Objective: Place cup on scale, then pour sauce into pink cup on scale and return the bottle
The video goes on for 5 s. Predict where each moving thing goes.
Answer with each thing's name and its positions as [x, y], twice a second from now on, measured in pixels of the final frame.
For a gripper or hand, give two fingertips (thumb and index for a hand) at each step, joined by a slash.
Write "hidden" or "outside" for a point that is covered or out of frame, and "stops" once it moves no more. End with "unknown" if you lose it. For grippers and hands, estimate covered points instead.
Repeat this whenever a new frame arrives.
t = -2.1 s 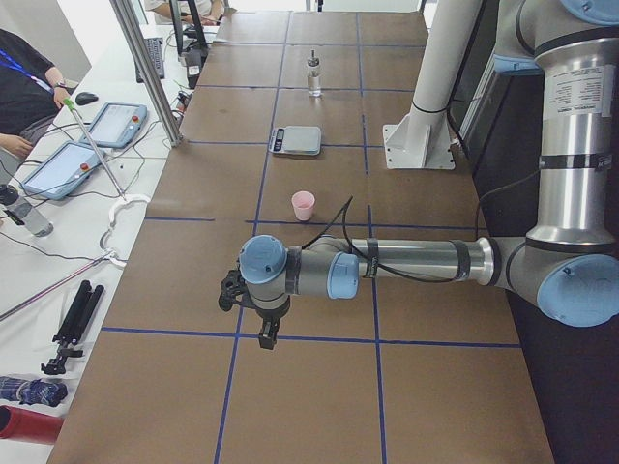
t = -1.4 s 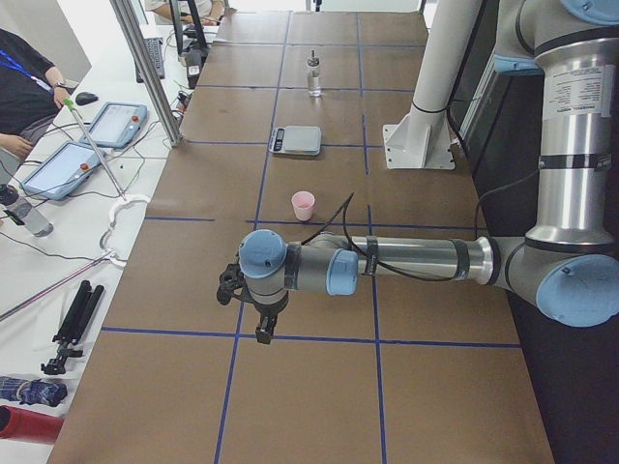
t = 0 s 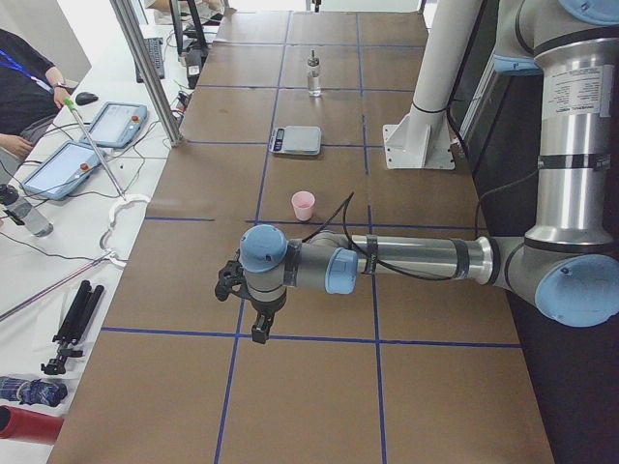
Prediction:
robot's left gripper: [265, 336]/[277, 302] [256, 329]/[270, 297] [233, 306]/[254, 278] [204, 258]/[230, 235] [204, 236]/[227, 212] [215, 234]/[233, 209] [225, 236]/[238, 210] [258, 226]/[264, 207] [292, 209]/[292, 196] [302, 210]/[303, 199] [306, 215]/[306, 205]
robot's right gripper: [319, 15]/[316, 8] [313, 14]/[310, 7] [300, 10]/[298, 3] [294, 6]/outside stops

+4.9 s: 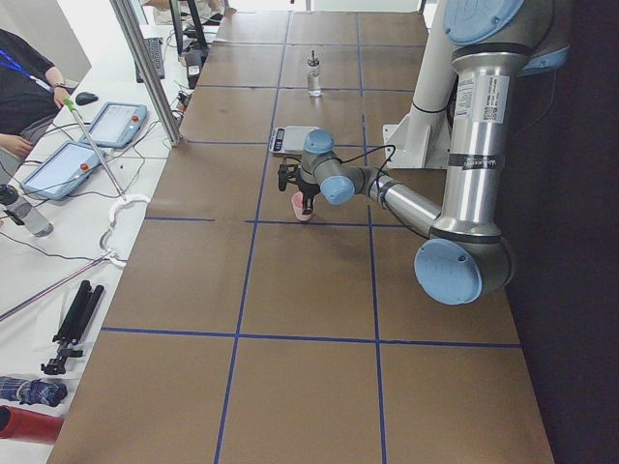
pink cup: [303, 206] [298, 182] [294, 158] [292, 139] [297, 133] [301, 129] stops
human hand on the left: [32, 145]/[30, 152] [32, 145]/[30, 152] [32, 145]/[30, 152] [32, 145]/[30, 152] [32, 145]/[30, 152] [32, 145]/[30, 152] [32, 145]/[30, 152] [32, 145]/[30, 152] [31, 133]/[32, 141] [30, 104]/[37, 114] outside
robot's left gripper: [305, 214]/[306, 205] [306, 209]/[306, 208] [300, 170]/[300, 170] [289, 140]/[289, 139] [298, 134]/[298, 134] [302, 131]/[302, 130] [301, 130]/[301, 129] [299, 135]/[301, 124] [276, 130]/[283, 114] [215, 178]/[235, 164] [189, 264]/[215, 242]
robot's right gripper: [294, 7]/[292, 0] [294, 7]/[292, 0] [294, 7]/[292, 0] [294, 7]/[292, 0] [294, 7]/outside [294, 7]/outside [294, 7]/outside [294, 7]/outside [294, 4]/outside [300, 8]/[300, 5] [321, 12]/[322, 10]

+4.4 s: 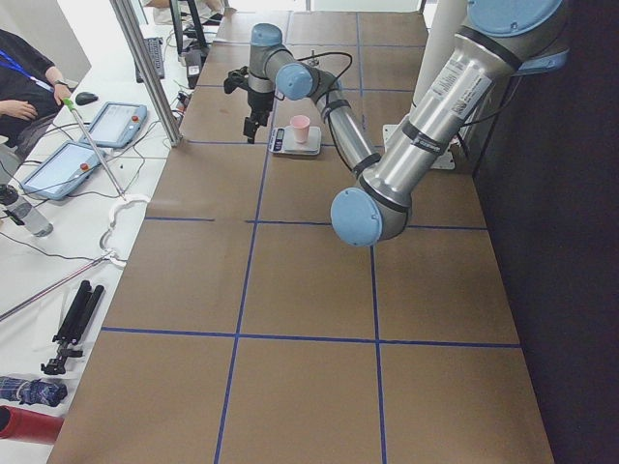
robot's left gripper: [231, 162]/[248, 147] [188, 246]/[213, 226] [201, 286]/[225, 261] stops
robot's right gripper: [297, 6]/[297, 2] [316, 12]/[317, 9] [327, 27]/[328, 22] [330, 52]/[330, 43] [327, 73]/[327, 64] [326, 84]/[326, 74] [325, 89]/[325, 79] [320, 86]/[321, 76] [317, 84]/[317, 73] [314, 82]/[314, 72] [312, 83]/[312, 74]

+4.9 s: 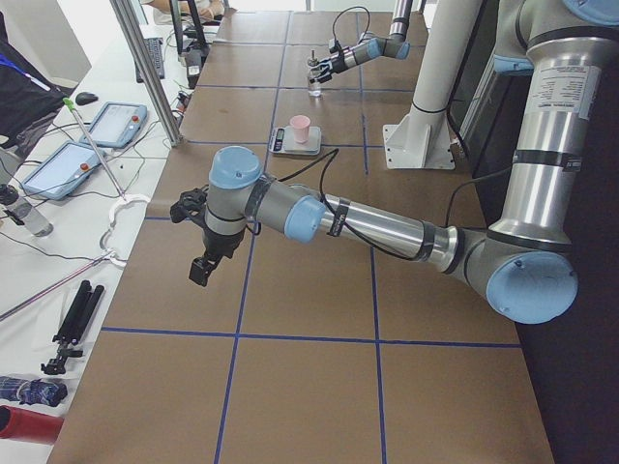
clear glass sauce bottle: [313, 76] [312, 75] [310, 74] [309, 72] [307, 74] [305, 75] [301, 77] [298, 80] [295, 83] [292, 85] [290, 86]
robot's left gripper: [203, 283]/[227, 258] [204, 284]/[228, 259] [206, 286]/[230, 260] [207, 287]/[231, 262] [210, 290]/[233, 263] [216, 296]/[238, 269] [220, 301]/[242, 273] [225, 306]/[246, 278] [229, 310]/[249, 282] stops
robot's right gripper: [312, 83]/[313, 73] [310, 83]/[311, 76] [307, 79]/[307, 72] [305, 80]/[305, 71] [302, 85]/[301, 71] [299, 87]/[297, 72] [297, 86]/[295, 70] [291, 93]/[289, 78] [286, 95]/[285, 80] stops

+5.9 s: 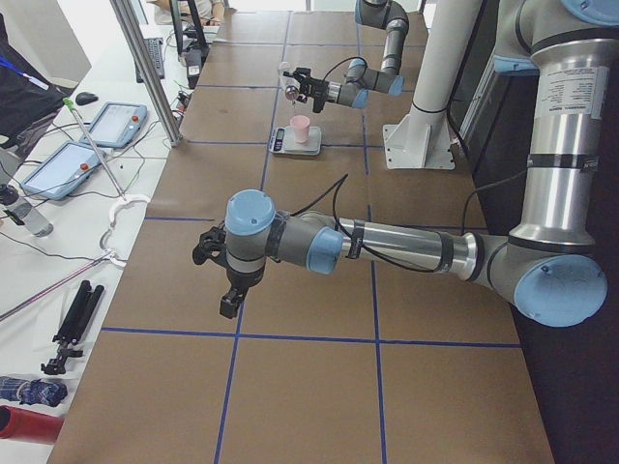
clear glass sauce bottle: [289, 83] [289, 83] [290, 83] [290, 83] [292, 83] [296, 88] [301, 85] [306, 72] [308, 63] [309, 65] [309, 70]
robot's left gripper: [233, 313]/[253, 284] [233, 313]/[252, 284] [233, 313]/[252, 283] [232, 312]/[252, 283] [232, 311]/[252, 282] [231, 308]/[251, 280] [229, 302]/[250, 274] [227, 292]/[249, 265] [225, 287]/[248, 261] [224, 285]/[247, 259] [223, 283]/[245, 257]
robot's right gripper: [284, 89]/[284, 76] [284, 89]/[284, 75] [284, 88]/[284, 75] [284, 88]/[285, 73] [287, 92]/[287, 76] [292, 99]/[291, 83] [298, 99]/[296, 86] [303, 80]/[302, 71] [304, 69]/[304, 61] [306, 71]/[306, 64] [306, 76]/[306, 68]

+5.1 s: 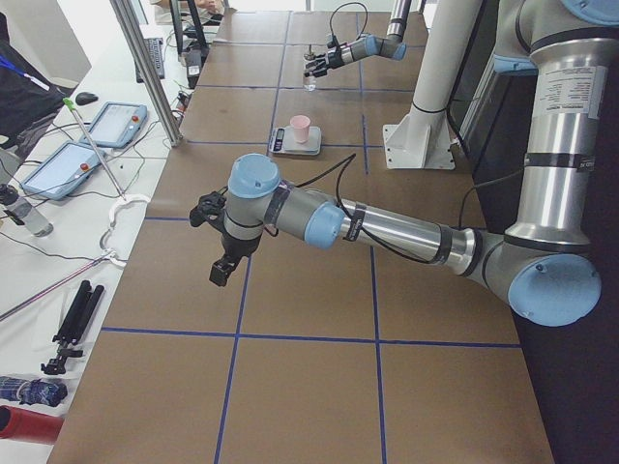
robot's right gripper: [306, 77]/[307, 69] [308, 80]/[308, 73] [308, 81]/[308, 74] [308, 81]/[308, 74] [308, 83]/[308, 75] [310, 86]/[310, 74] [310, 85]/[310, 74] [310, 85]/[310, 74] [316, 84]/[315, 73] [321, 85]/[320, 74] [321, 85]/[320, 74]

